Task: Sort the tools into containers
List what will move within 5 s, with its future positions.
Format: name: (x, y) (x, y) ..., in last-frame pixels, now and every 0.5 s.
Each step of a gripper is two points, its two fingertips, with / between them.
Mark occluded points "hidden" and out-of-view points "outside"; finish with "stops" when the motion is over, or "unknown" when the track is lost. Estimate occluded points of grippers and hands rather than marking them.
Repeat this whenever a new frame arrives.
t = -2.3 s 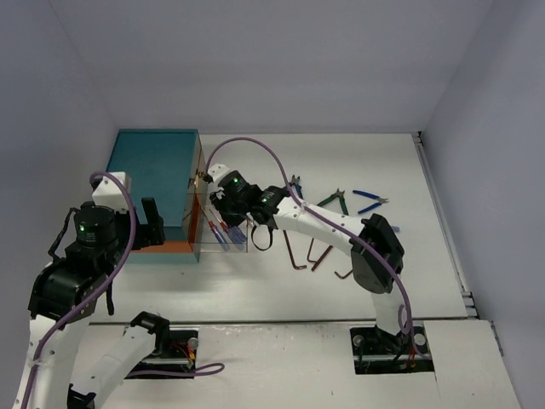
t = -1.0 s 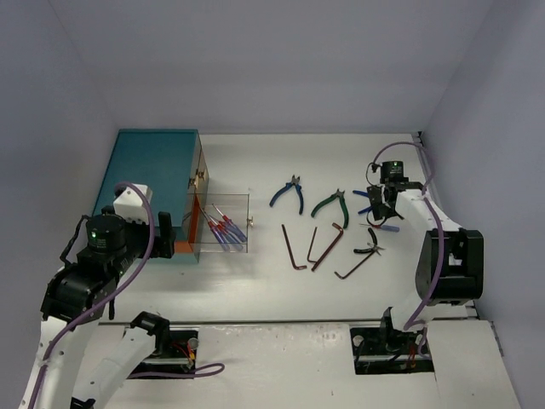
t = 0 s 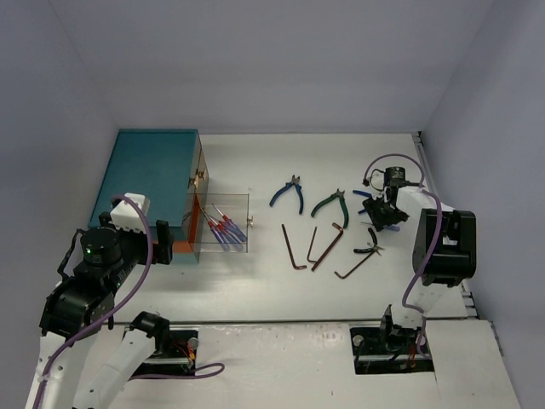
blue-handled screwdriver: (381, 226) (382, 224) (353, 189) (289, 185) (221, 221) (222, 229) (222, 230) hidden hidden hidden hidden
clear drawer with brass knob: (224, 223) (224, 223) (224, 223) (224, 223) (224, 223) (224, 223) (224, 223) (206, 223) (195, 222) stops
robot's left gripper: (143, 228)/(173, 234) (145, 228)/(175, 233) (144, 228)/(174, 233) (128, 216)/(161, 217) (123, 215)/(156, 213) (142, 203)/(174, 203) (154, 199)/(184, 198) (156, 206)/(185, 205) (156, 210)/(185, 209) (151, 210)/(181, 209) (144, 211)/(175, 211)
robot's right gripper: (379, 231)/(392, 225) (378, 227)/(383, 226) (378, 224)/(380, 223) (264, 173)/(266, 172) (218, 225)/(224, 222) (247, 202)/(261, 196) (262, 214)/(274, 209) (228, 222)/(239, 216) (195, 228)/(205, 222) (204, 218)/(213, 214) (223, 175)/(232, 175)

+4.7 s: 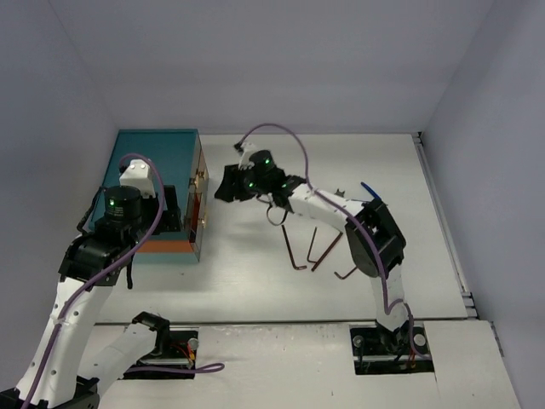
clear drawer with brass knob: (202, 175) (202, 175) (202, 175) (202, 175) (202, 175) (202, 175) (202, 175) (202, 175) (213, 178) (219, 178) (220, 179)
robot's left gripper: (148, 210)/(178, 209) (143, 211)/(174, 210) (143, 210)/(174, 210) (140, 211)/(172, 211) (137, 214)/(169, 213) (134, 216)/(166, 215) stops
robot's right gripper: (217, 196)/(226, 194) (214, 187)/(223, 186) (196, 214)/(205, 212) (202, 209)/(211, 206) (216, 173)/(224, 172) (204, 175)/(212, 177) (200, 173)/(205, 177) (201, 174)/(203, 176) (221, 176)/(223, 178) (241, 176)/(241, 176) (249, 183)/(251, 184)

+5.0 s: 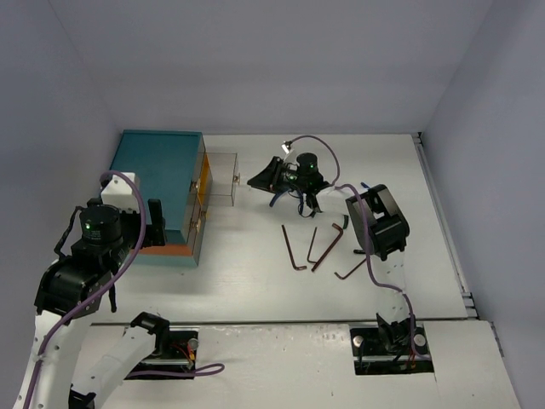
long brown hex key: (291, 249) (291, 249) (291, 249) (291, 249) (290, 246) (262, 183) (221, 157) (217, 175) (225, 180) (226, 185) (226, 186)
robot's right gripper: (249, 183)/(251, 184) (274, 180)/(283, 179) (279, 247)/(288, 243) (286, 250)/(293, 248) (288, 246)/(288, 246) (262, 189)/(262, 189) (213, 147)/(214, 146) (215, 174)/(216, 174) (224, 176)/(225, 176) (222, 170)/(235, 167) (308, 198)/(324, 199)

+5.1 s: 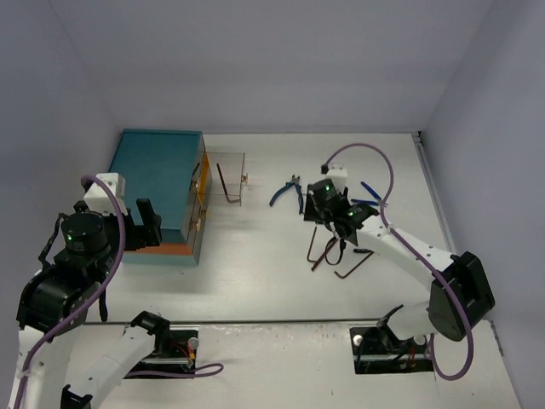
small brown hex key: (312, 246) (312, 246) (309, 244) (295, 229) (243, 160) (221, 175) (221, 184) stops
thick brown hex key: (329, 246) (329, 246) (329, 246) (329, 246) (329, 246) (329, 246) (329, 246) (329, 246) (328, 244) (303, 222) (237, 136)
robot's right gripper: (312, 211)/(326, 213) (313, 247)/(322, 248) (309, 244)/(312, 244) (303, 243)/(303, 243) (247, 160)/(247, 160) (216, 180)/(220, 178) (274, 171)/(284, 170) (333, 242)/(341, 244) (330, 245)/(333, 246) (311, 236)/(311, 236) (241, 135)/(242, 135)

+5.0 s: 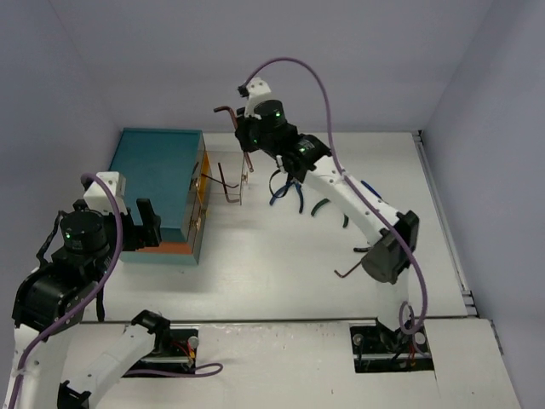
small brown hex key: (221, 184) (221, 184) (221, 184) (215, 192) stops
thick brown hex key: (237, 136) (219, 160) (230, 171) (219, 181) stops
medium brown hex key: (354, 266) (354, 266) (354, 266) (354, 266) (354, 266) (354, 265) (352, 264) (310, 256) (284, 251) (279, 235) (253, 169)
black pliers: (369, 243) (369, 243) hidden hidden (369, 243) hidden hidden (360, 233) stops
robot's right gripper: (237, 135)/(238, 135) (219, 158)/(219, 158) (231, 170)/(232, 170) (228, 171)/(239, 167) (325, 204)/(349, 212) (353, 257)/(364, 265) (354, 265)/(356, 267) (312, 258)/(312, 258) (287, 252)/(287, 252) (291, 246)/(291, 246) (245, 152)/(245, 152)

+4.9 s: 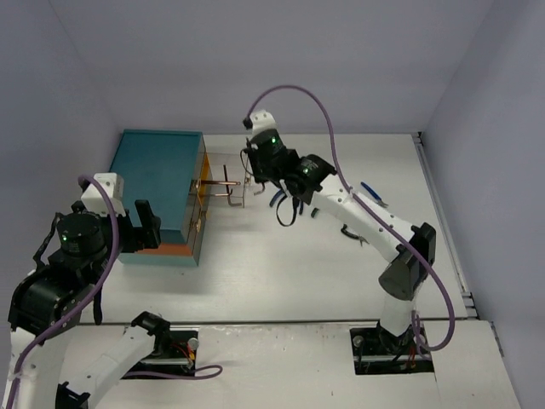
clear drawer with brass knob: (227, 180) (227, 180) (227, 180) (227, 180) (224, 180) (216, 179) (207, 178) stops
medium brown hex key: (256, 168) (232, 173) (220, 184) (220, 185) (220, 185) hidden hidden hidden hidden hidden hidden
robot's left gripper: (127, 216)/(160, 216) (132, 217)/(165, 216) (143, 207)/(175, 205) (160, 195)/(190, 194) (161, 198)/(190, 197) (162, 197)/(191, 195) (162, 198)/(191, 197) (159, 200)/(188, 200) (152, 200)/(182, 201) stops
robot's right gripper: (257, 167)/(257, 167) (227, 166)/(227, 166) (231, 161)/(245, 153) (285, 170)/(298, 167) (254, 187)/(266, 183) (223, 181)/(235, 177) (203, 185)/(214, 181) (209, 196)/(220, 193) (212, 207)/(221, 208) (209, 213)/(216, 216) (203, 215)/(208, 218)

